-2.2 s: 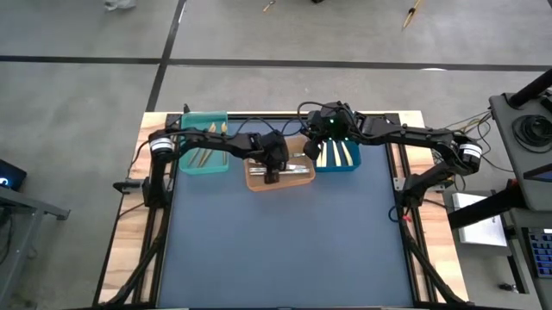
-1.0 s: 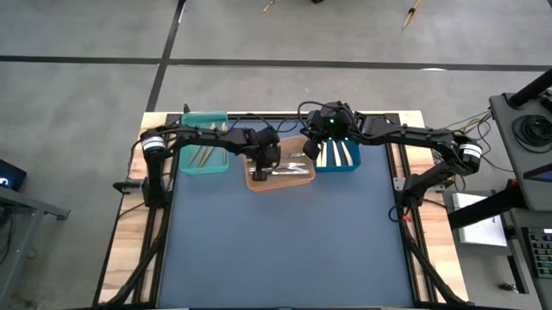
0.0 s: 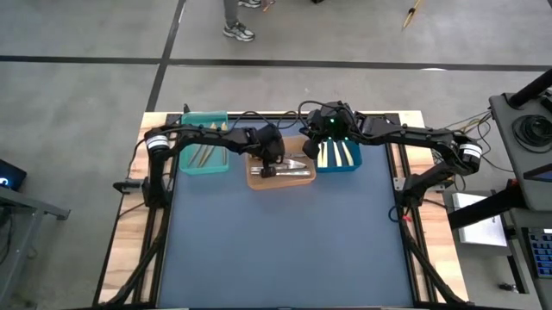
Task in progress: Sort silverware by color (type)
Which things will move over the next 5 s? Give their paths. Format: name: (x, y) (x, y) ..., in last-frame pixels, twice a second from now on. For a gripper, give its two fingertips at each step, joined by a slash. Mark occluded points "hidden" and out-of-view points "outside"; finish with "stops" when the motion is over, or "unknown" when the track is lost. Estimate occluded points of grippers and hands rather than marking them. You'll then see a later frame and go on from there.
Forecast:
robot's left gripper: (278, 160)/(278, 160) (280, 159)/(280, 159) (275, 170)/(275, 170) (273, 170)/(273, 170) (275, 164)/(275, 164) (270, 152)/(270, 152) (265, 158)/(265, 158) (266, 158)/(266, 158) (266, 165)/(266, 165) stops

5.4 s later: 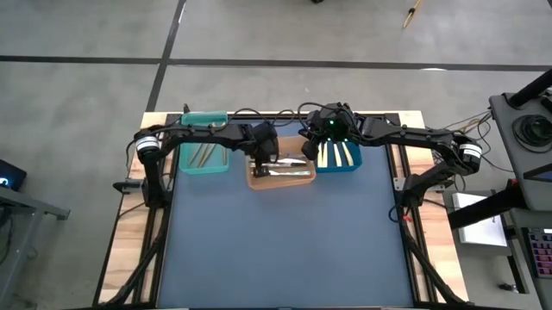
robot's left gripper: (269, 160)/(269, 160) (267, 148)/(267, 148) (230, 131)/(230, 131) (212, 137)/(212, 137) (205, 141)/(205, 141) (204, 143)/(204, 143) (204, 143)/(204, 143) (205, 140)/(207, 141) (205, 140)/(207, 142) (203, 137)/(206, 139) (201, 137)/(204, 138)

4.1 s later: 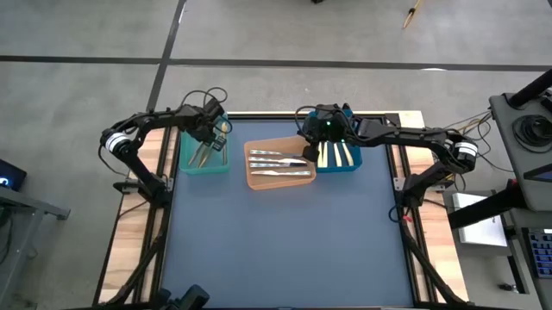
robot's left gripper: (205, 140)/(208, 141) (203, 137)/(206, 139) (201, 138)/(204, 139) (199, 137)/(202, 138) (200, 139)/(203, 140) (202, 140)/(205, 141) (206, 143)/(209, 144) (208, 142)/(211, 143) (216, 145)/(219, 146) stops

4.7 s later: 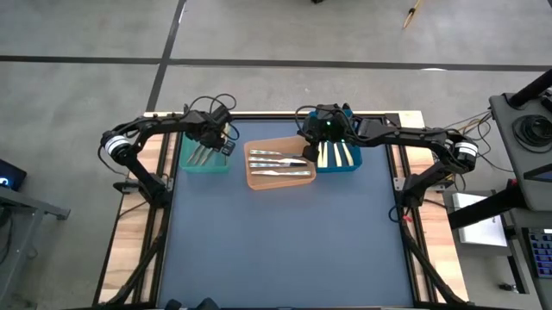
robot's left gripper: (215, 146)/(217, 147) (215, 147)/(217, 149) (216, 147)/(216, 147) (214, 140)/(214, 140) (201, 139)/(201, 139) (198, 140)/(198, 140) (198, 140)/(198, 140) (196, 139)/(201, 140) (211, 139)/(216, 141) (221, 146)/(226, 148) (221, 145)/(225, 147)

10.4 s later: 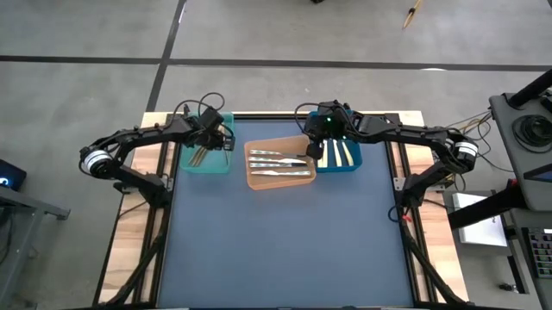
robot's left gripper: (222, 145)/(222, 145) (222, 141)/(225, 142) (216, 141)/(222, 142) (217, 137)/(221, 139) (230, 139)/(231, 140) (228, 152)/(228, 154) (213, 158)/(213, 160) (213, 162)/(213, 164) stops
robot's right gripper: (302, 131)/(302, 131) (302, 131)/(302, 131) (301, 130)/(301, 130) (300, 130)/(300, 129) (300, 136)/(301, 136) (323, 152)/(323, 152) (344, 163)/(344, 163) (352, 160)/(352, 160) (348, 163)/(348, 163) (348, 163)/(348, 163) (351, 159)/(351, 159)

